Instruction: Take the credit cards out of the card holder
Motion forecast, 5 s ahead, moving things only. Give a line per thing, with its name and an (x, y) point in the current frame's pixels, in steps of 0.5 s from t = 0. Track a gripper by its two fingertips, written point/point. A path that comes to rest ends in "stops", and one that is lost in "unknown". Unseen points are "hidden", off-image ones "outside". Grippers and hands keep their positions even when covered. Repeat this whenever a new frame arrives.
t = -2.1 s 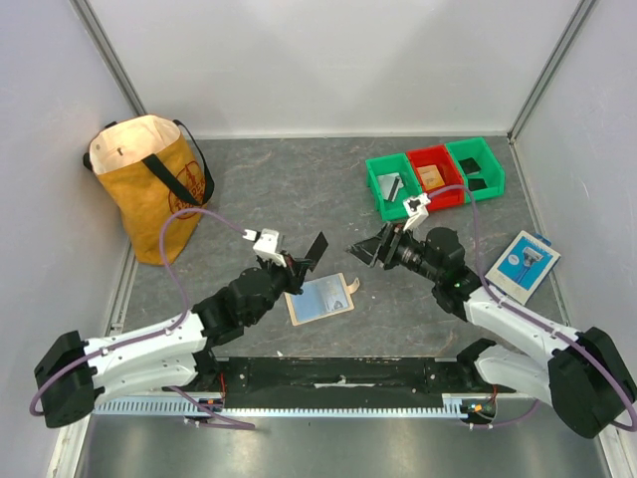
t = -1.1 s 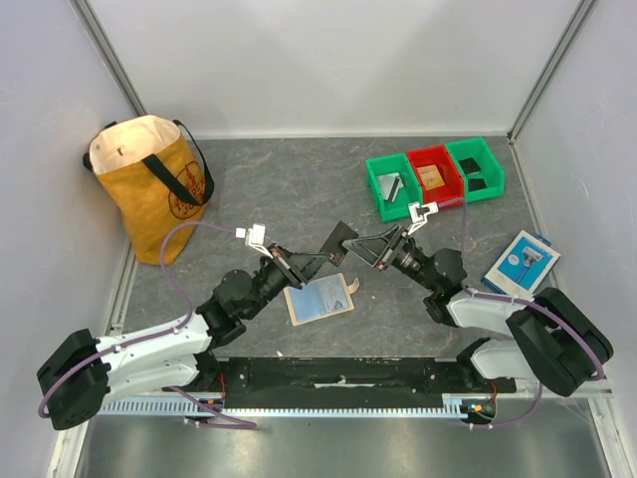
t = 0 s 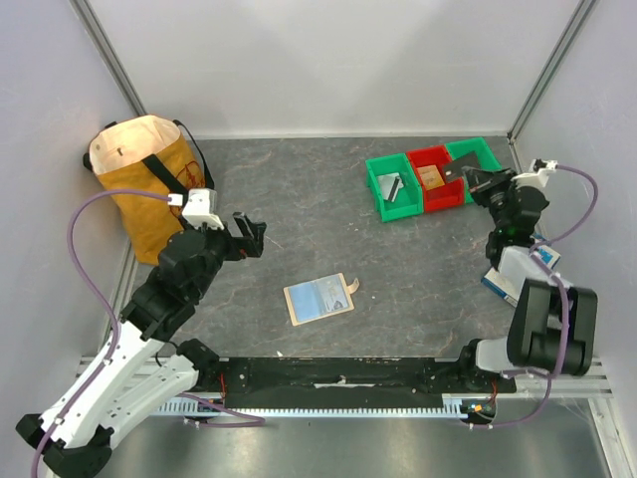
black credit card: (460, 167) (480, 154) (474, 162) (469, 165) hidden (469, 165) stops
robot's left gripper: (228, 222)/(263, 222) (208, 231)/(242, 228) (210, 232)/(243, 230) (215, 233)/(248, 232) (239, 238)/(268, 239) (276, 269)/(296, 270) (298, 292)/(311, 293) (308, 292)/(318, 292) (319, 291)/(326, 290) (316, 294)/(322, 292) (319, 294)/(319, 294)
robot's right gripper: (464, 169)/(464, 169) (485, 154)/(485, 154) (474, 161)/(474, 161) (480, 158)/(492, 172) (412, 167)/(430, 172) (331, 258)/(346, 253) (331, 282)/(342, 279) (337, 288)/(340, 287) stops

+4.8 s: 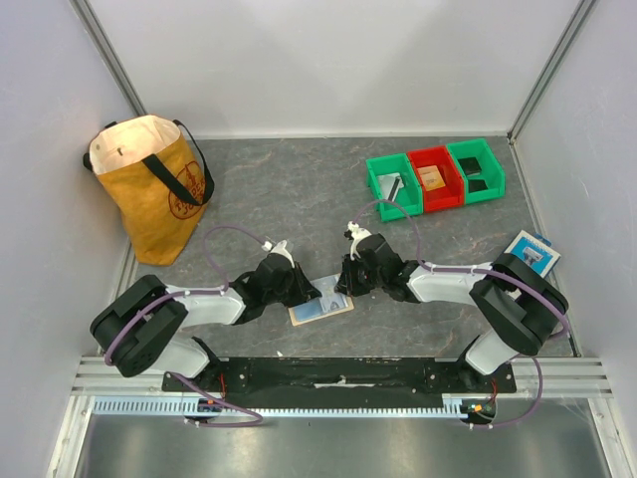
silver credit card: (333, 295) (333, 295) (332, 296) (325, 298) (310, 302) (304, 305) (305, 306) (305, 305) (308, 304) (310, 304) (321, 300)
robot's left gripper: (320, 294)/(320, 294) (313, 293)/(315, 292) (301, 301)/(302, 300) (301, 301)/(302, 301) (293, 295)/(294, 295) (285, 292)/(287, 292) (294, 304)/(294, 304) stops
robot's right gripper: (336, 289)/(337, 289) (336, 291)/(340, 290) (335, 294)/(340, 292) (328, 294)/(331, 293) (302, 298)/(306, 296) (306, 293)/(313, 291) (310, 295)/(314, 294) (311, 298)/(313, 298) (318, 297)/(318, 297) stops

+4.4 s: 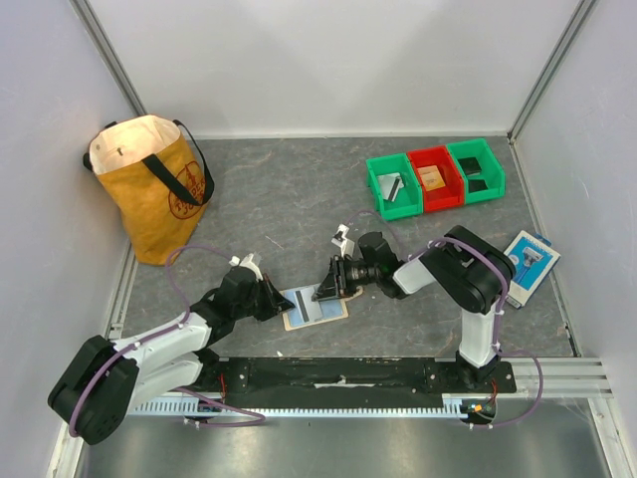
silver credit card: (309, 305) (320, 300) (331, 296) (343, 285) (350, 266) (338, 252) (333, 251) (333, 255) (337, 256) (333, 249) (331, 246)
tan card holder with blue sleeves: (314, 306) (321, 302) (328, 299) (335, 294) (338, 290) stops
robot's left gripper: (292, 305)/(292, 305) (293, 305)/(293, 305) (290, 307)/(290, 307) (290, 287)/(306, 280) (297, 267)/(314, 259) (311, 256)/(326, 245) (320, 247)/(332, 236) (322, 246)/(327, 241) (327, 243)/(327, 243) (318, 241)/(318, 241) (316, 235)/(316, 235)
robot's right gripper: (314, 299)/(316, 299) (315, 299)/(315, 299) (336, 286)/(336, 286) (350, 276)/(350, 276) (358, 261)/(358, 261) (344, 255)/(344, 255) (336, 260)/(336, 260) (334, 262)/(334, 262) (329, 266)/(334, 257) (351, 252)/(375, 241) (349, 244)/(362, 243)

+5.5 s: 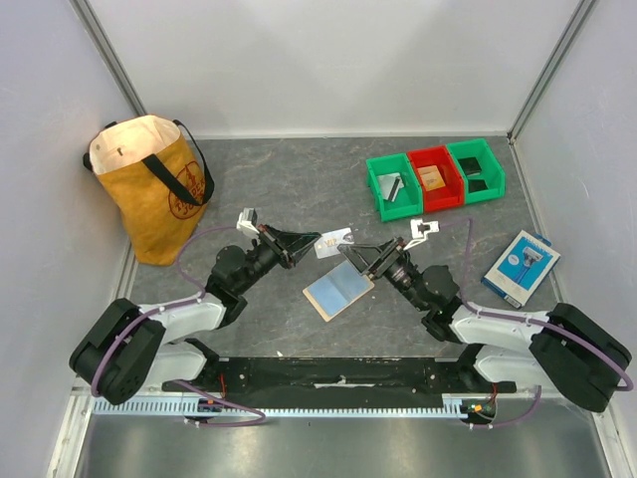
silver credit card: (334, 243) (340, 238) (379, 200) (399, 177) (391, 181) (393, 188) stops
robot's left gripper: (319, 234)/(319, 234) (321, 236)/(320, 232) (286, 246)/(289, 230) (253, 240)/(271, 233) (249, 249)/(268, 243) (255, 252)/(272, 247) (294, 271)/(310, 270) (318, 290)/(330, 290) (318, 299)/(324, 299) stops
robot's right gripper: (340, 245)/(347, 245) (349, 237)/(349, 237) (394, 192)/(394, 192) (408, 169)/(408, 169) (391, 179)/(392, 179) (399, 172)/(416, 175) (357, 218)/(374, 214) (352, 264)/(363, 260) (354, 279)/(363, 275) (357, 283)/(361, 281) (354, 284)/(355, 283)

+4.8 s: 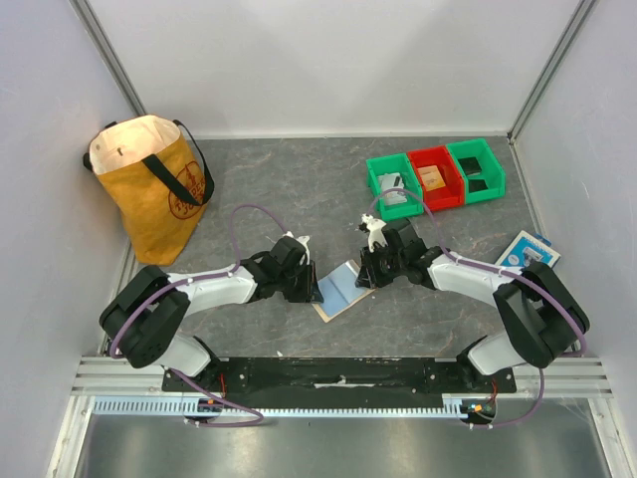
silver credit card: hidden hidden (322, 297) (323, 297) (324, 296) (331, 292) (339, 288) (343, 280) (341, 264) (328, 259) (321, 257)
tan card holder with blue sleeves: (339, 291) (335, 294) (331, 296) (332, 296) (332, 296) (331, 295) (328, 294) stops
robot's left gripper: (317, 299)/(322, 299) (310, 291)/(317, 291) (298, 277)/(306, 275) (311, 295)/(316, 294) (312, 301)/(312, 301) (315, 300)/(315, 300) (310, 298)/(310, 298) (295, 294)/(303, 292) (288, 266)/(307, 258) (297, 247)/(313, 237) (308, 249)/(319, 240)
robot's right gripper: (356, 284)/(358, 283) (341, 294)/(343, 293) (320, 311)/(325, 306) (326, 288)/(332, 285) (329, 293)/(331, 292) (332, 292)/(332, 292) (342, 286)/(342, 286) (356, 275)/(356, 275) (348, 259)/(348, 259) (329, 259)/(329, 259) (322, 262)/(322, 262)

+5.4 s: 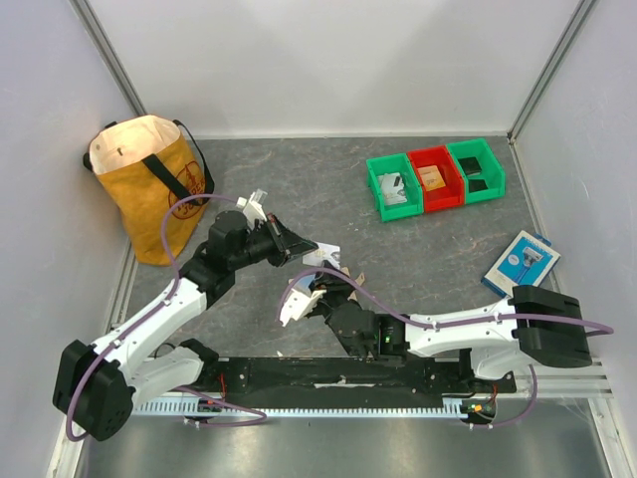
silver credit card: (321, 255) (317, 253) (323, 248) (339, 237) (371, 207) (408, 173) (392, 178) (394, 185) stops
robot's left gripper: (316, 245)/(316, 245) (310, 244)/(310, 244) (313, 237)/(313, 237) (323, 236)/(323, 236) (300, 233)/(301, 223) (237, 216)/(261, 214) (213, 229)/(241, 228) (208, 231)/(236, 229) (181, 236)/(211, 232) (169, 247)/(200, 242) (174, 247)/(204, 243)
robot's right gripper: (318, 266)/(322, 261) (334, 246)/(366, 229) (343, 249)/(358, 248) (348, 236)/(348, 236) (392, 199)/(392, 199) (420, 162)/(420, 162) (393, 169)/(393, 169) (402, 163)/(424, 170) (449, 148)/(483, 155) (491, 208)/(528, 218) (496, 225)/(532, 236)

